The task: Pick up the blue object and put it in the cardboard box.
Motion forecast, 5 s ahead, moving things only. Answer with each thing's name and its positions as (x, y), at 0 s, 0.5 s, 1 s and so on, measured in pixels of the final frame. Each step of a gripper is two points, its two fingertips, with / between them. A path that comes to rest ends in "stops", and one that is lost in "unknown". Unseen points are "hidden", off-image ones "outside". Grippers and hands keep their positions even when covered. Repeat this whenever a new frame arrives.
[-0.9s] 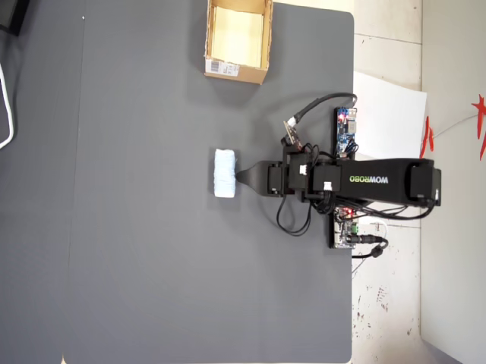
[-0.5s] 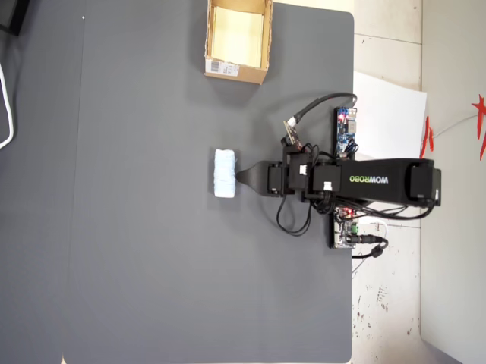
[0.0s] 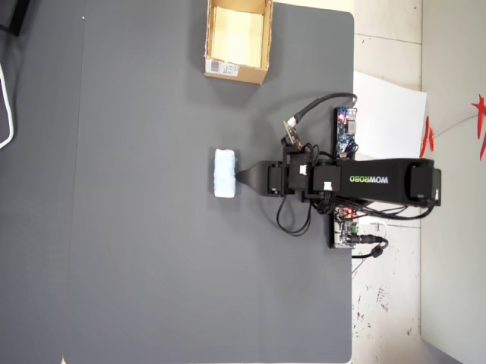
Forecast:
light blue spool of string: (225, 173) (225, 173) (225, 173) (225, 173) (224, 172) (222, 169) (225, 159) (226, 117) (234, 54) (240, 28) (240, 25)
black robot gripper: (236, 177)/(240, 177) (236, 177)/(240, 177) (236, 175)/(241, 175) (221, 173)/(245, 174) (212, 171)/(239, 172) (210, 166)/(234, 168) (212, 156)/(234, 161) (217, 107)/(232, 122) (230, 35)/(237, 61) (240, 3)/(243, 37) (235, 7)/(237, 42)

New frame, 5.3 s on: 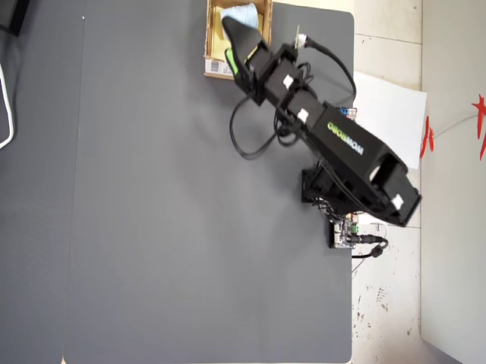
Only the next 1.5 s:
black robot gripper: (224, 18)/(227, 50) (220, 113)/(223, 121) (231, 164)/(235, 165) (236, 171)/(240, 172)

